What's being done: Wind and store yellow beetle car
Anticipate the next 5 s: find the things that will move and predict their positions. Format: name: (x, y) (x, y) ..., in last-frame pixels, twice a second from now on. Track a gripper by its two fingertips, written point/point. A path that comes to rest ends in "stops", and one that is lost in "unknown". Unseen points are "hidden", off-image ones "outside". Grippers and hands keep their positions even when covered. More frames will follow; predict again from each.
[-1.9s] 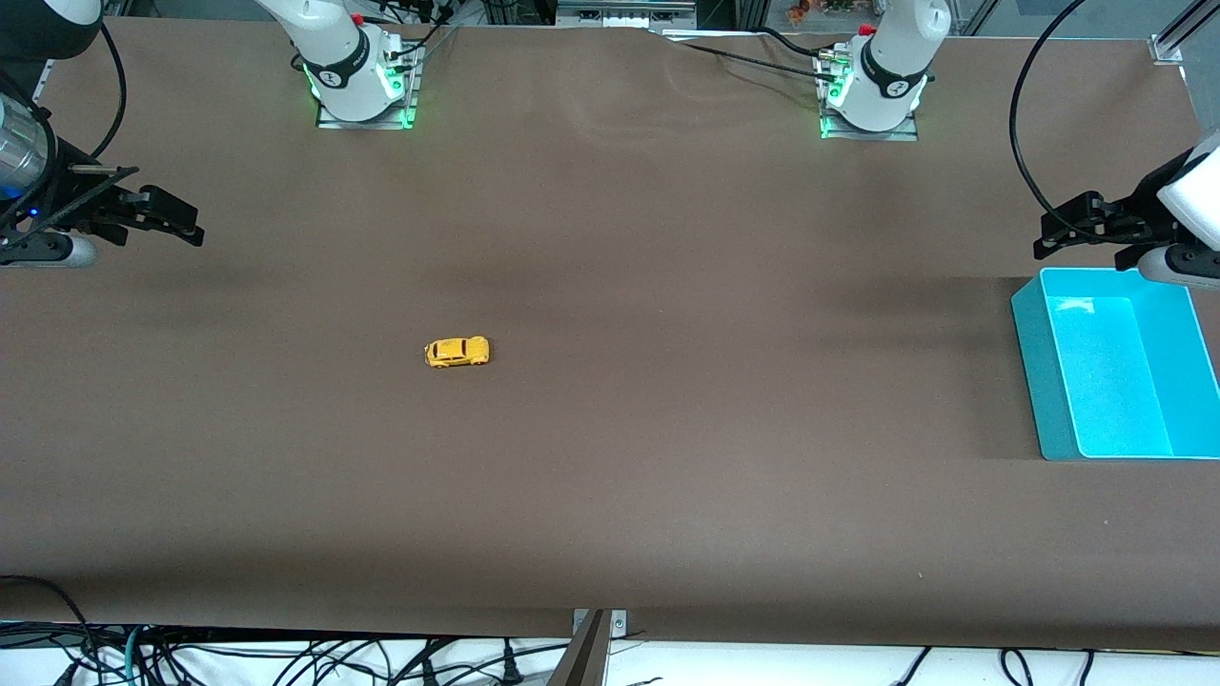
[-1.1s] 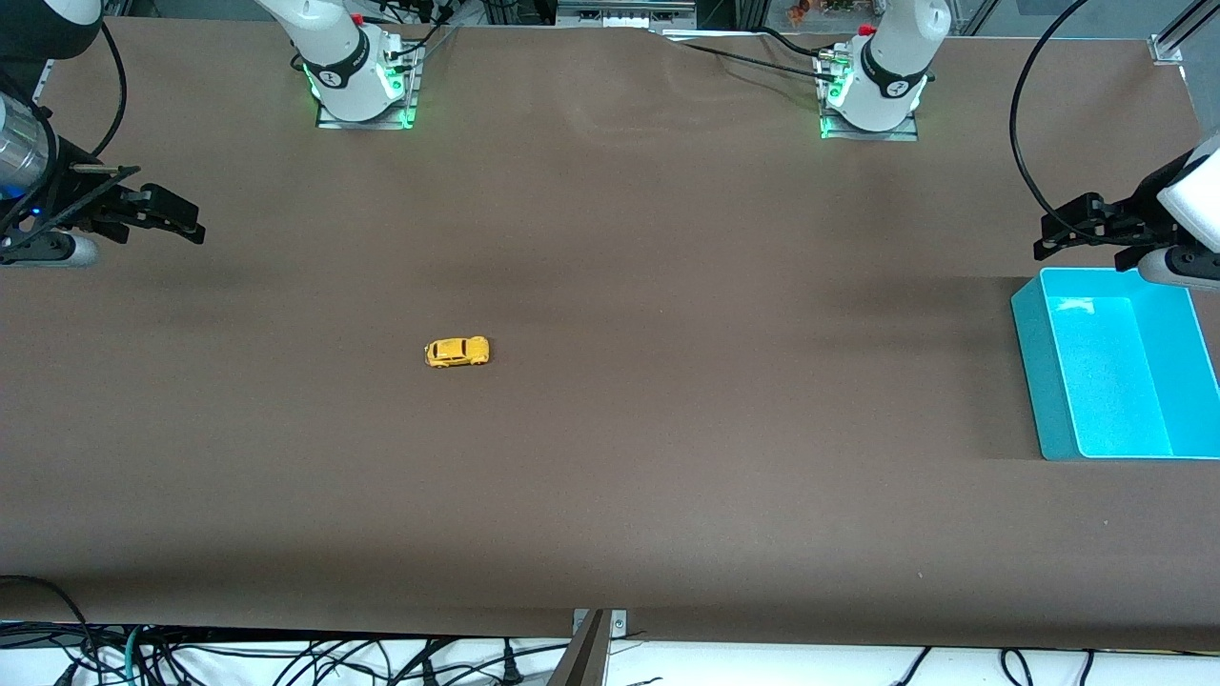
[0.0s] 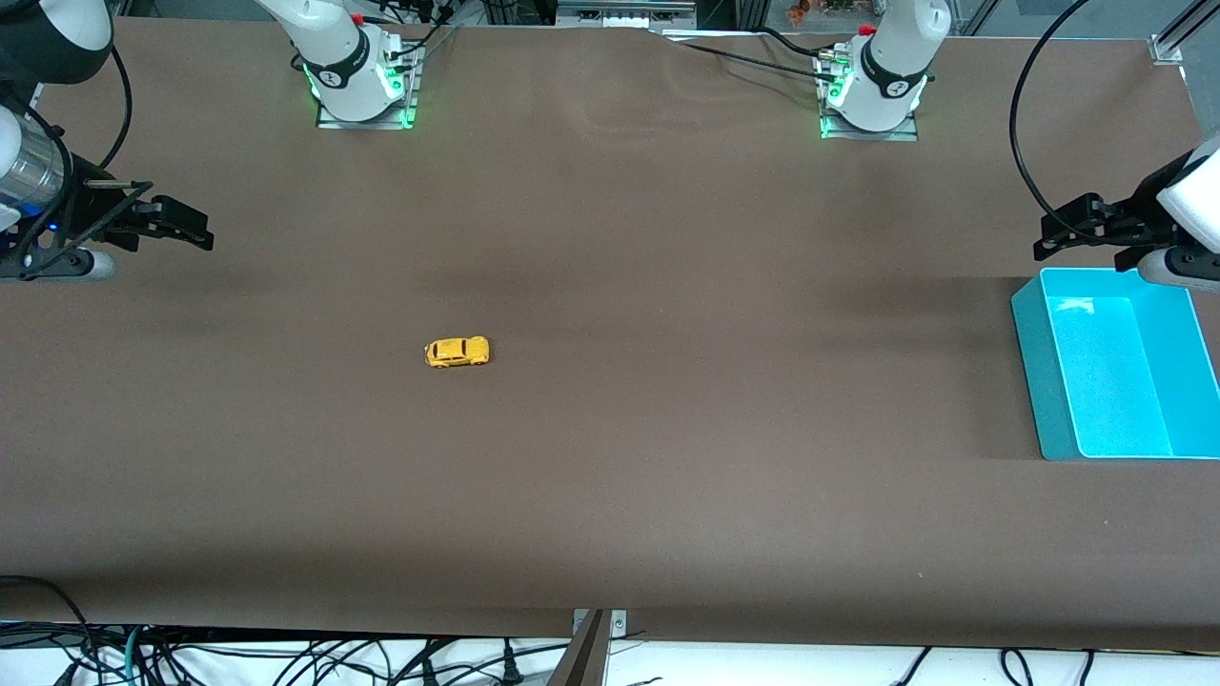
robot's right gripper: (140, 245)/(208, 244) (143, 245)/(211, 243) (167, 248)/(236, 240) (226, 286)/(280, 246) (351, 329)/(386, 280) (414, 364)/(424, 313) (447, 369)/(448, 323) (457, 372)/(455, 327) (459, 365)/(458, 335) stops

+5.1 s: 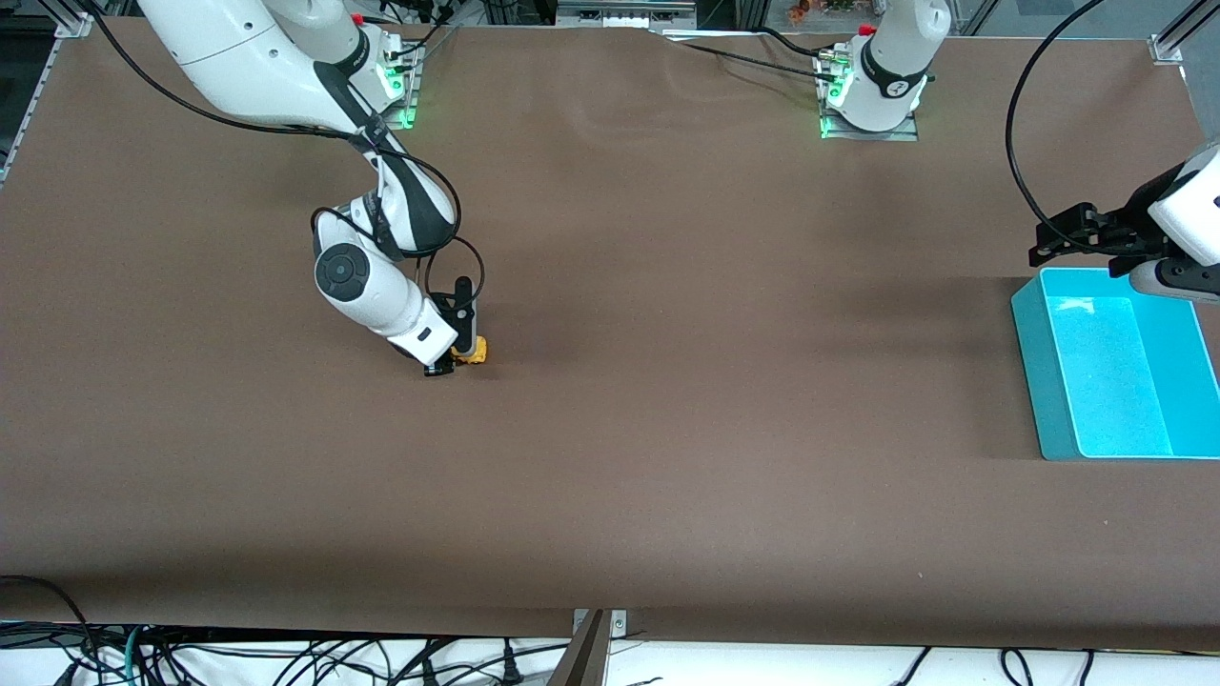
yellow toy beetle car: (456, 351) (438, 353) (407, 353) (370, 354) (346, 354) (336, 356) (330, 355) (423, 360) (613, 370) (887, 388) (993, 393)
robot's left gripper: (1035, 258)/(1107, 268) (1034, 258)/(1106, 269) (1034, 258)/(1106, 269) (1034, 258)/(1106, 269) (1034, 258)/(1106, 269) (1033, 258)/(1106, 269) (1033, 258)/(1106, 269) (1033, 258)/(1105, 269) (1031, 258)/(1103, 269) (1011, 267)/(1081, 279) (974, 279)/(1026, 321)
robot's right gripper: (456, 363)/(456, 340) (437, 363)/(438, 340) (408, 364)/(408, 341) (368, 367)/(368, 344) (347, 368)/(347, 345) (336, 368)/(336, 345) (335, 368)/(335, 344) (317, 370)/(318, 322) (292, 380)/(302, 328) (278, 399)/(301, 346) (273, 412)/(303, 360)

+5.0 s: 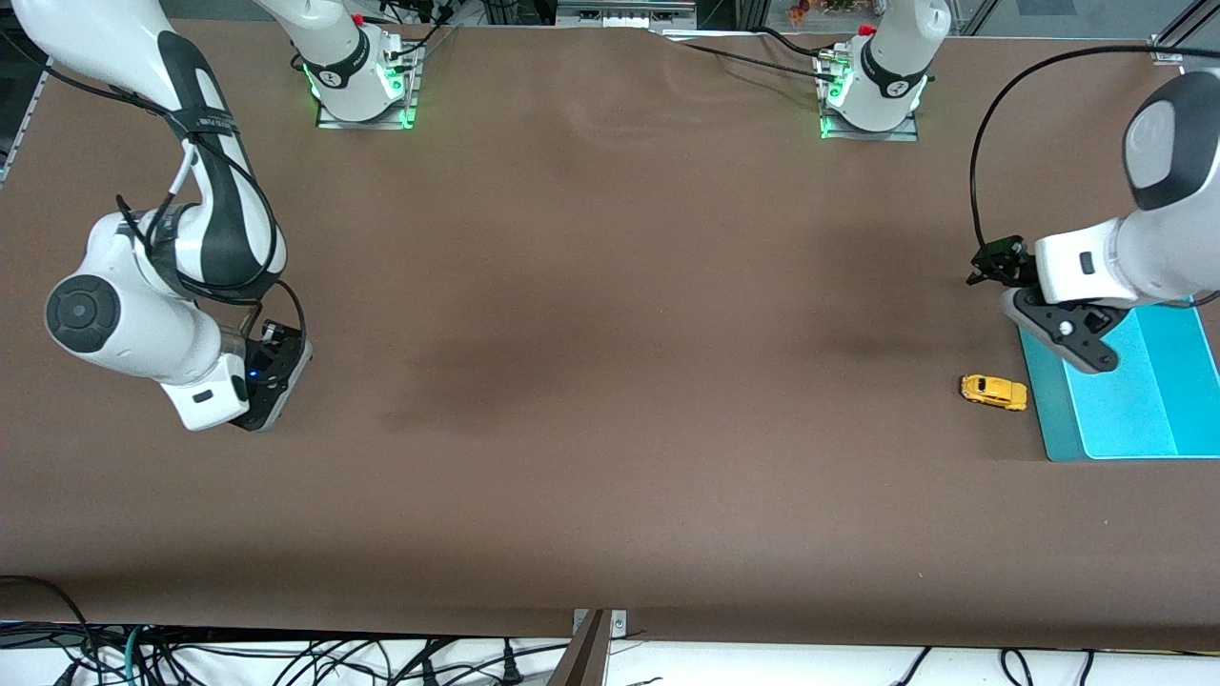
yellow toy beetle car: (993, 393) (993, 393) (993, 393) (993, 393) (993, 392) (993, 391) (993, 391) (997, 385) (997, 382) (1020, 368) (1081, 353)
robot's left gripper: (975, 279)/(1028, 320) (972, 308)/(992, 365) (990, 342)/(993, 396) (995, 352)/(998, 402) (995, 356)/(1000, 403) (986, 355)/(992, 400) (988, 359)/(993, 398) (989, 371)/(992, 392) (990, 368)/(992, 388) (999, 357)/(1000, 380) (1081, 341)/(1083, 366)
robot's right gripper: (274, 412)/(303, 359) (228, 407)/(275, 357) (183, 339)/(248, 309) (163, 278)/(234, 274) (79, 265)/(151, 272) (89, 263)/(162, 269) stops

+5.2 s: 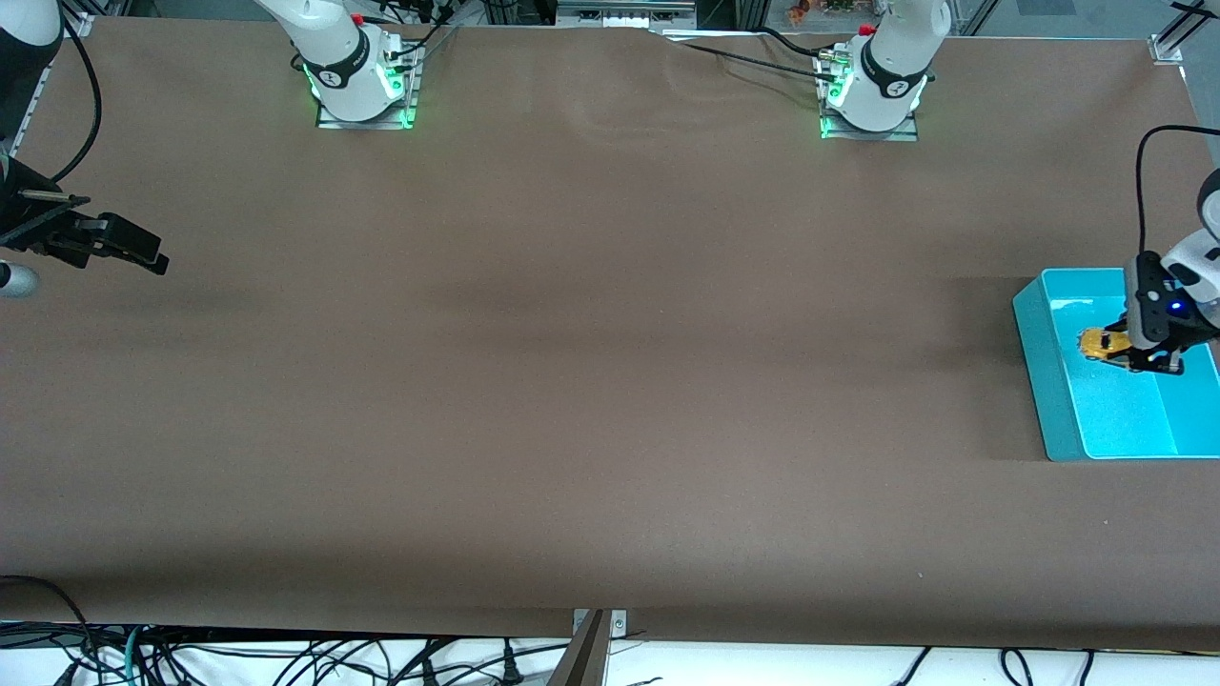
yellow toy beetle car: (1115, 347) (1132, 350) (1109, 369) (1101, 374) stops
robot's left gripper: (1111, 334)/(1113, 358) (1128, 340)/(1131, 364) (1102, 357)/(1106, 379) (1090, 362)/(1095, 385) (1097, 357)/(1106, 393) (1103, 326)/(1123, 378) (1061, 295)/(1099, 344) (1023, 274)/(1086, 305) (1052, 236)/(1131, 256) (1029, 211)/(1105, 224) (1028, 215)/(1104, 226)

